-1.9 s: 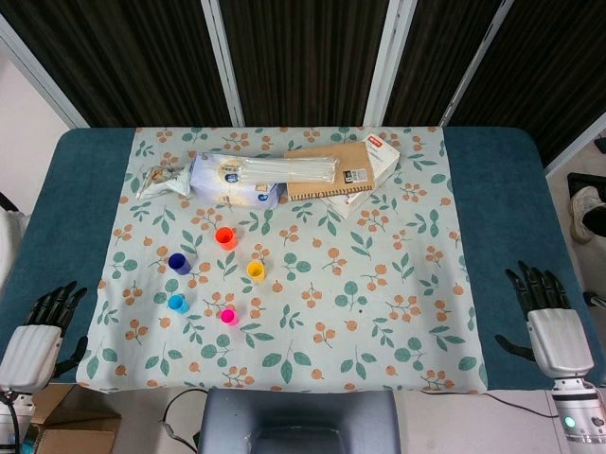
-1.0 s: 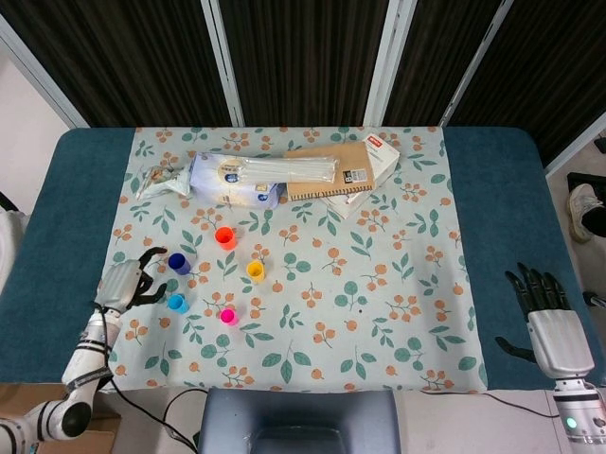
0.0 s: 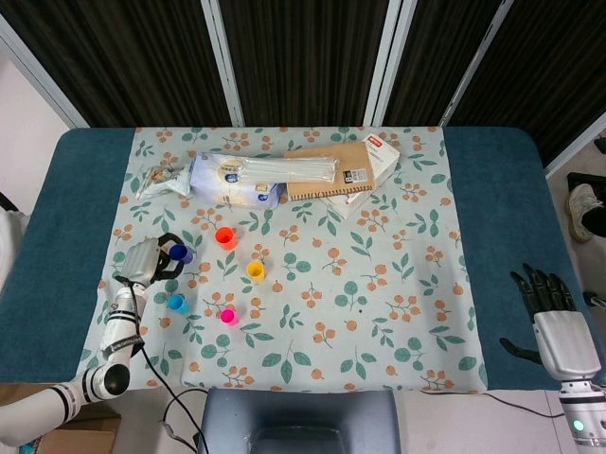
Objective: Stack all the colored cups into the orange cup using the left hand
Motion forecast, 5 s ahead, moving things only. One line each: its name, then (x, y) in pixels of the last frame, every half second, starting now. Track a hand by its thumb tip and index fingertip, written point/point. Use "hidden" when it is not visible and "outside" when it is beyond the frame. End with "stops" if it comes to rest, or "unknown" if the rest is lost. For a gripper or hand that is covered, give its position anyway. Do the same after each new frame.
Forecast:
dark blue cup: (181, 253) (205, 220) (213, 232) (223, 236) stops
yellow cup: (256, 271) (256, 271) (256, 271) (256, 271) (256, 271) (256, 271) (252, 265) (238, 248) (223, 233) (223, 238) (224, 237)
left robot hand: (182, 263)/(182, 243) (206, 229)/(206, 210) (214, 239)/(214, 220) (223, 245)/(217, 203) (247, 282)/(248, 236) (257, 287)/(261, 261) (254, 276)/(256, 255) (240, 256)/(241, 238) (225, 242)/(225, 223) (223, 254)/(223, 225) (205, 284)/(206, 243)

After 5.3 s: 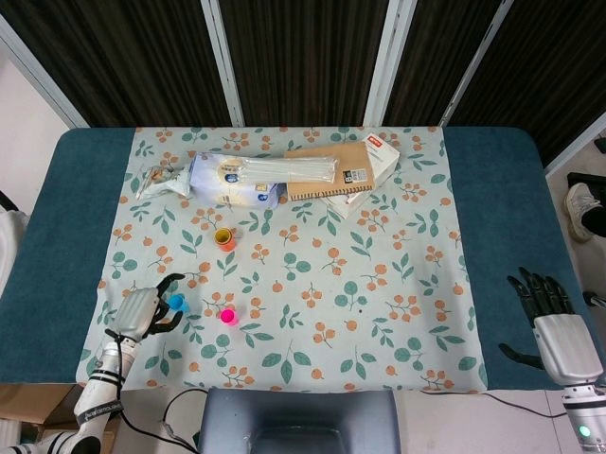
light blue cup: (178, 304) (179, 303) (184, 284) (203, 246) (218, 232) (216, 236) stops
left robot hand: (181, 312)/(185, 276) (182, 313)/(185, 292) (188, 293)/(190, 276) (206, 255)/(208, 238) (221, 240)/(222, 224) (222, 244)/(220, 217) (220, 274)/(217, 228) (206, 330)/(208, 281) (222, 341)/(228, 308) (231, 334)/(237, 312) (233, 323)/(237, 308)

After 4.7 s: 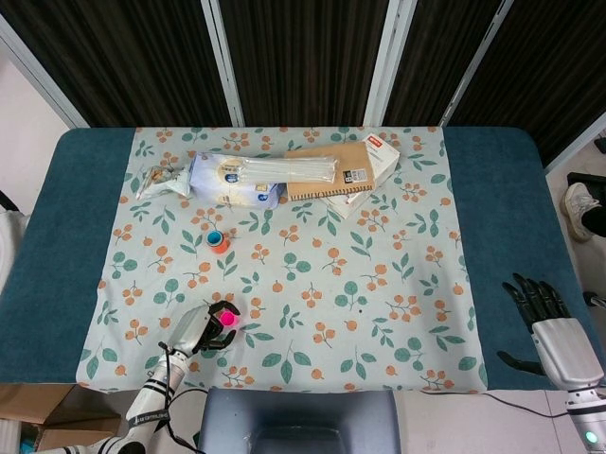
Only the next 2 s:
pink cup: (229, 319) (228, 309) (216, 238) (215, 233) (220, 240)
left robot hand: (234, 331)/(239, 314) (232, 317)/(236, 304) (222, 246)/(223, 233) (221, 238)/(221, 226) (224, 248)/(226, 230)

